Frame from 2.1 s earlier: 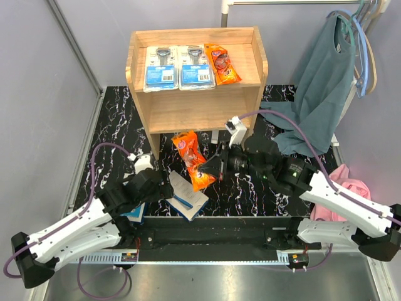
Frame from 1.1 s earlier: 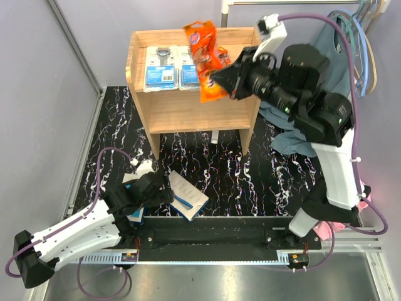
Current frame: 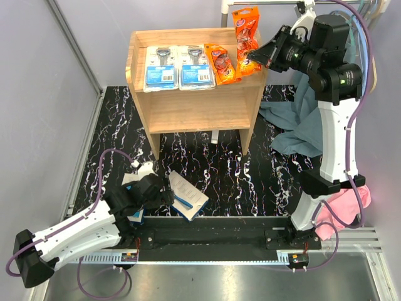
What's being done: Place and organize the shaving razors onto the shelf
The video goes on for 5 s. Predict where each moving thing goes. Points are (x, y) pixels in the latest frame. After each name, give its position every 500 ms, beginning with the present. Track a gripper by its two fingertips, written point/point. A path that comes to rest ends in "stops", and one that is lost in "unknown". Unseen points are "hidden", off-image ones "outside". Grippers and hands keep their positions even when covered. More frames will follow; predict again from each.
orange razor bag: (247, 42) (248, 44) (242, 55) (243, 60) stops
robot's left gripper: (152, 200)/(173, 196) (152, 200)/(173, 197) (152, 200)/(173, 197) (152, 200)/(173, 197) (152, 200)/(173, 197) (153, 199)/(174, 195) (155, 200)/(175, 195) (156, 200)/(176, 194) (158, 204)/(177, 196) (165, 210)/(180, 199) (168, 208)/(182, 197)
robot's right gripper: (251, 56)/(251, 56) (251, 58)/(251, 58) (249, 57)/(254, 59) (244, 52)/(258, 58) (248, 50)/(266, 54) (227, 78)/(245, 76) (204, 156)/(221, 148) (201, 192)/(220, 189) (193, 192)/(211, 191) (187, 189)/(203, 191) (183, 201)/(200, 205)

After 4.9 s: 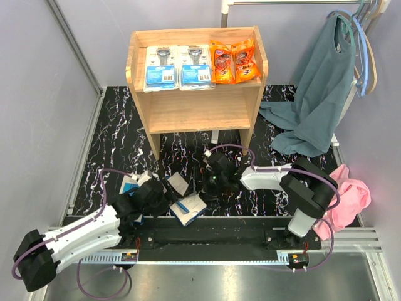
white razor box: (184, 199) (186, 214) (185, 216) (186, 216) (186, 213) (189, 202) (192, 200) (193, 196) (194, 192) (195, 188) (197, 187)
robot's left gripper: (168, 208)/(182, 197) (171, 214)/(184, 205) (168, 223)/(183, 214) (169, 221)/(184, 211) (168, 220)/(182, 209) (167, 209)/(181, 199) (178, 199)/(191, 194) (184, 193)/(187, 192) (187, 189)/(189, 189) (183, 183)/(184, 182) (184, 181)/(185, 179)
robot's right gripper: (185, 196)/(201, 199) (184, 218)/(202, 221) (185, 217)/(204, 221) (185, 218)/(202, 224) (189, 219)/(194, 221) (194, 209)/(199, 211) (201, 209)/(205, 209) (203, 210)/(206, 210) (203, 208)/(211, 209) (214, 207)/(217, 209) (212, 208)/(213, 208)

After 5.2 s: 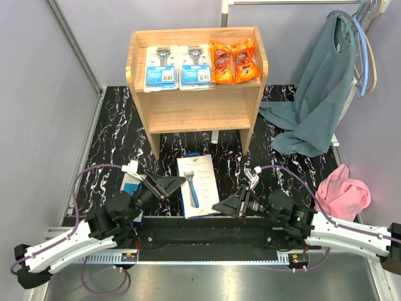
white razor box: (197, 186) (200, 189) (198, 190) (176, 180) (171, 143) (169, 119) (166, 108) (165, 106) (166, 108) (169, 111) (169, 112)
robot's left gripper: (182, 181)/(185, 177) (163, 182)/(177, 175) (135, 194)/(153, 181) (129, 195)/(147, 182) (129, 196)/(149, 184) (131, 197)/(151, 187) (133, 197)/(153, 188) (133, 198)/(153, 188) (133, 198)/(153, 189) (134, 198)/(153, 189) (137, 197)/(157, 189)
robot's right gripper: (213, 207)/(214, 208) (215, 210)/(217, 210) (214, 210)/(216, 210) (193, 198)/(196, 198) (185, 161)/(188, 162) (183, 137)/(185, 138) (178, 125)/(181, 127) (176, 120)/(178, 123) (174, 118)/(181, 125) (174, 117)/(185, 127) (172, 121)/(183, 131)

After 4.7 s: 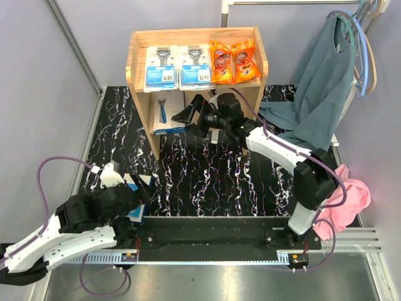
blue razor box: (133, 199) (133, 199) (133, 199) (133, 199) (133, 199) (133, 199) (133, 199) (135, 199) (143, 199) (154, 202) (164, 207)
robot's left gripper: (135, 199)/(154, 189) (141, 193)/(162, 186) (154, 174)/(177, 171) (153, 172)/(176, 169) (151, 173)/(173, 170) (139, 187)/(161, 179) (120, 187)/(137, 173) (119, 190)/(134, 175) (127, 190)/(142, 176) (148, 190)/(163, 177) (157, 197)/(172, 183)
robot's right gripper: (174, 119)/(184, 129) (171, 121)/(182, 131) (171, 121)/(182, 132) (173, 124)/(185, 135) (179, 134)/(192, 143) (178, 163)/(195, 169) (172, 189)/(190, 193) (170, 188)/(188, 193) (171, 192)/(188, 196) (171, 197)/(188, 203) (169, 197)/(185, 203)

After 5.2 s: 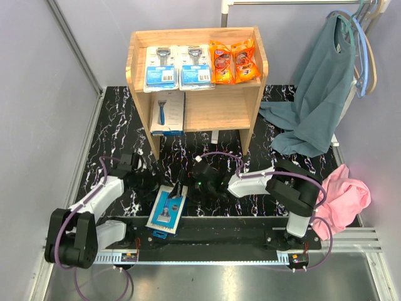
blue razor box: (167, 209) (169, 210) (172, 209) (173, 208) (172, 207) (173, 198) (177, 195) (176, 199) (180, 196) (183, 182) (183, 181)
robot's left gripper: (158, 198)/(173, 185) (159, 202)/(174, 190) (154, 208)/(170, 196) (153, 217)/(170, 205) (156, 220)/(172, 208) (154, 206)/(169, 193) (163, 191)/(174, 182) (179, 187)/(181, 187) (180, 182)/(181, 181) (183, 169)/(183, 168) (183, 167)/(183, 166)
robot's right gripper: (169, 197)/(185, 203) (170, 197)/(186, 202) (177, 195)/(194, 200) (177, 213)/(194, 217) (174, 218)/(183, 221) (177, 210)/(181, 211) (183, 209)/(187, 209) (185, 214)/(189, 213) (188, 203)/(198, 202) (203, 202)/(210, 204) (200, 198)/(203, 200)

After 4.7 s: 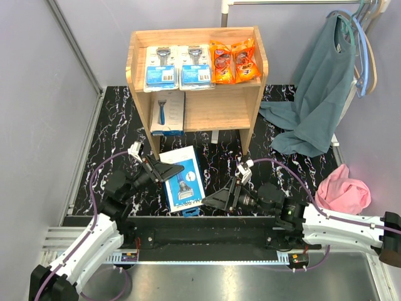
orange razor bag: (245, 61) (245, 61) (245, 61) (245, 61) (245, 61) (245, 60) (246, 59) (246, 55) (244, 52) stops
blue razor box: (183, 180) (183, 181) (185, 183) (189, 182) (186, 169) (198, 138) (208, 111) (201, 111) (200, 108) (203, 110) (204, 112)
robot's left gripper: (183, 168)/(183, 166) (183, 167)/(183, 166) (174, 170)/(180, 163) (129, 189)/(148, 176) (124, 190)/(143, 178) (124, 190)/(143, 178) (124, 190)/(144, 178) (124, 190)/(144, 178) (125, 190)/(145, 178) (125, 190)/(145, 178) (128, 188)/(148, 178)
robot's right gripper: (203, 200)/(208, 202) (198, 199)/(200, 200) (201, 201)/(203, 202) (204, 201)/(207, 202) (200, 190)/(204, 190) (207, 143)/(211, 145) (216, 124)/(220, 128) (210, 126)/(213, 130) (207, 121)/(211, 126) (205, 116)/(214, 129) (209, 121)/(220, 134)

